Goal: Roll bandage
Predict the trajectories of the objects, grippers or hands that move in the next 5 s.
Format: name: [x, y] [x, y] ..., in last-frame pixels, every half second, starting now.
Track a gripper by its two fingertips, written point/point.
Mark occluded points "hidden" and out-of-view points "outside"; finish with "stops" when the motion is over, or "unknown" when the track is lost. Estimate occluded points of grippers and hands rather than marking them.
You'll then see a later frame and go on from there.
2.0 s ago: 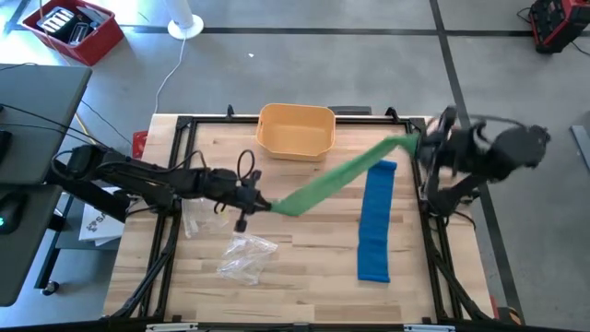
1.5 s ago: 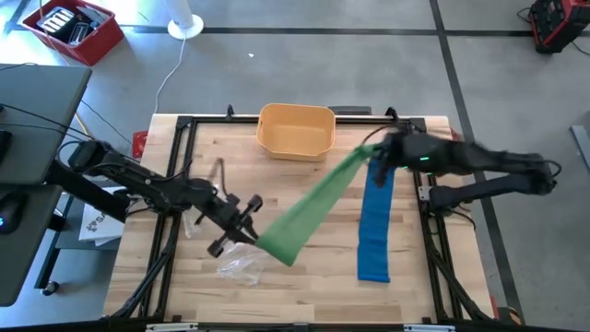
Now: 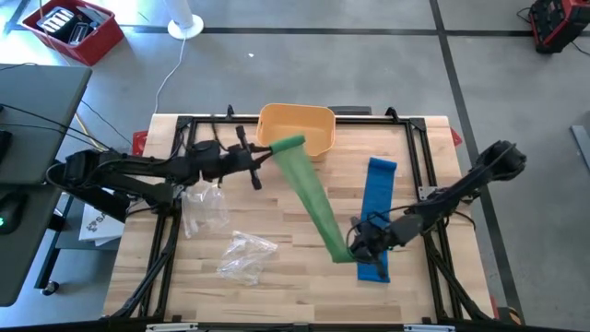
green elastic bandage: [309, 192] [302, 204] [295, 215] [292, 214] [294, 195] [299, 181] [305, 177] [309, 179] [312, 183] [314, 187] [314, 195]
robot's left gripper: [279, 148]/[279, 148] [272, 191]/[272, 192] [263, 244]/[263, 244] [240, 257]/[240, 257] [261, 212]/[261, 213] [280, 166]/[281, 166] [287, 155]/[287, 155] [294, 158]/[294, 159] [294, 170]/[295, 170] [296, 191]/[296, 191] [297, 232]/[297, 232]
robot's right gripper: [339, 262]/[339, 262] [361, 200]/[361, 200] [372, 141]/[372, 141] [340, 160]/[340, 160] [329, 195]/[329, 195] [324, 244]/[324, 244] [324, 243]/[324, 243] [326, 243]/[326, 243] [352, 229]/[352, 229] [329, 199]/[329, 199] [309, 169]/[310, 168]

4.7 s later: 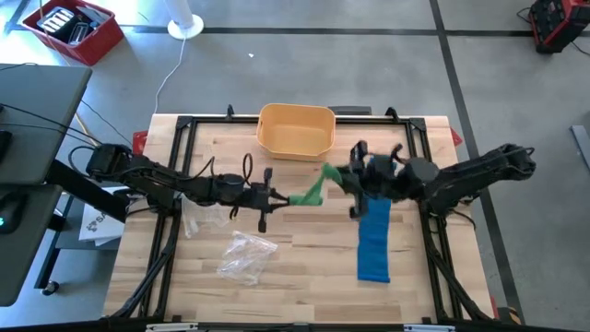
green elastic bandage: [315, 189] [314, 198] [311, 201] [307, 187] [305, 185] [303, 188] [304, 189] [306, 199] [310, 230] [313, 215] [312, 217]
robot's left gripper: [295, 204]/[295, 204] [300, 233]/[300, 233] [300, 210]/[300, 210] [293, 182]/[293, 182] [292, 192]/[292, 192] [293, 195]/[293, 196] [293, 197]/[293, 197] [296, 200]/[296, 201] [293, 224]/[293, 225] [297, 220]/[297, 220] [297, 220]/[297, 220]
robot's right gripper: [323, 168]/[323, 168] [304, 187]/[305, 183] [313, 202]/[313, 190] [333, 227]/[335, 217] [357, 205]/[363, 197] [328, 216]/[330, 205] [331, 211]/[333, 201] [336, 218]/[338, 206] [345, 248]/[344, 233] [329, 238]/[331, 223] [321, 227]/[324, 213]

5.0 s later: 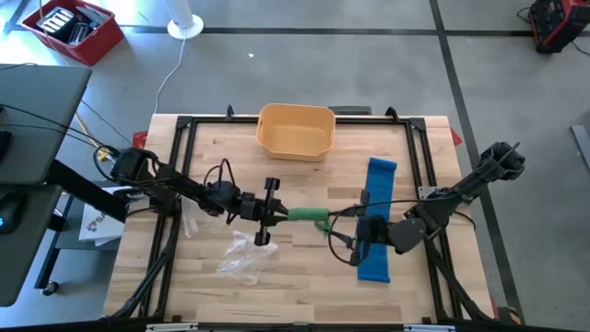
green elastic bandage: [312, 217] [311, 218] [312, 218] [313, 220] [322, 218] [333, 223] [337, 219] [336, 213] [336, 207] [324, 204] [311, 186]
robot's left gripper: [297, 220]/[297, 220] [297, 219]/[297, 219] [297, 219]/[297, 219] [300, 214]/[300, 221] [289, 207]/[288, 216] [291, 219]/[290, 231] [320, 215]/[320, 229] [323, 205]/[324, 214] [327, 200]/[327, 203] [319, 195]/[319, 196] [298, 184]/[298, 184]
robot's right gripper: [321, 227]/[324, 213] [325, 228]/[327, 217] [319, 231]/[320, 220] [320, 219]/[320, 218] [331, 220]/[331, 220] [352, 215]/[352, 215] [352, 216]/[352, 216] [350, 212]/[350, 212] [346, 209]/[346, 209] [344, 210]/[344, 204] [333, 214]/[335, 204]

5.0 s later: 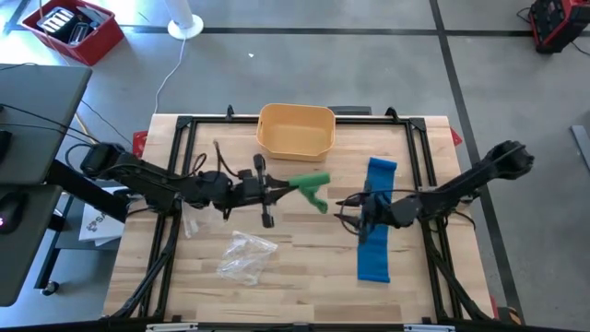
robot's left gripper: [298, 184]/[298, 184] [293, 187]/[294, 187] [293, 188]/[293, 188] [294, 188]/[294, 189] [297, 190]/[297, 190] [297, 191]/[297, 192] [289, 190]/[289, 190] [291, 195]/[291, 195] stops
robot's right gripper: [333, 214]/[335, 204] [309, 211]/[313, 202] [319, 223]/[321, 214] [320, 216]/[323, 208] [314, 206]/[317, 199] [325, 191]/[325, 190] [339, 194]/[339, 194] [328, 214]/[328, 213] [314, 221]/[318, 208] [315, 202]/[318, 197] [314, 207]/[317, 199]

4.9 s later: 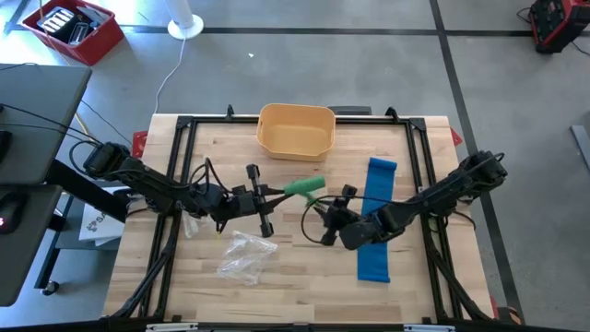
green elastic bandage: [305, 187] [301, 197] [296, 207] [265, 256] [224, 231] [269, 224] [284, 217] [288, 199] stops
robot's left gripper: [294, 192]/[294, 193] [294, 194]/[294, 194] [281, 214]/[282, 214] [236, 263]/[236, 263] [183, 234]/[183, 235] [250, 223]/[250, 224] [273, 220]/[273, 221] [277, 197]/[277, 197] stops
robot's right gripper: [314, 206]/[317, 200] [318, 197]/[319, 193] [315, 203]/[315, 203] [311, 229]/[311, 229] [302, 226]/[302, 226] [305, 224]/[305, 224] [308, 212]/[308, 208] [319, 217]/[319, 209] [314, 213]/[315, 198] [291, 224]/[290, 214] [302, 221]/[302, 209]

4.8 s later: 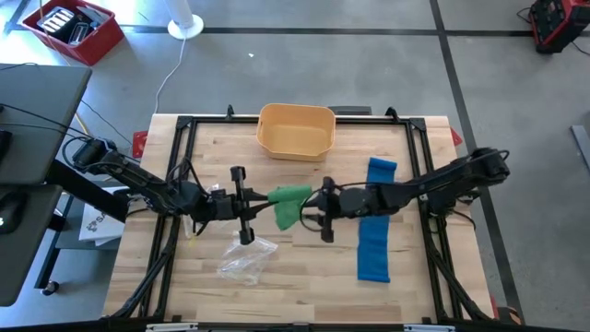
green elastic bandage: [289, 202] [291, 203] [292, 204] [290, 202] [290, 202] [292, 203] [284, 191] [283, 194] [289, 200] [296, 205] [296, 209]
robot's left gripper: [278, 199]/[278, 200] [279, 201]/[279, 201] [279, 201]/[280, 202] [280, 201]/[280, 202] [280, 201]/[280, 201] [280, 206]/[280, 206] [272, 188]/[272, 189] [274, 193]/[274, 193] [280, 201]/[280, 201] [288, 203]/[288, 203] [282, 203]/[282, 204]
robot's right gripper: [300, 215]/[301, 207] [296, 220]/[297, 204] [303, 213]/[305, 198] [311, 199]/[315, 184] [306, 213]/[307, 196] [295, 200]/[297, 188] [292, 210]/[292, 209] [310, 207]/[310, 207] [313, 207]/[314, 196] [295, 214]/[294, 201] [289, 214]/[289, 214]

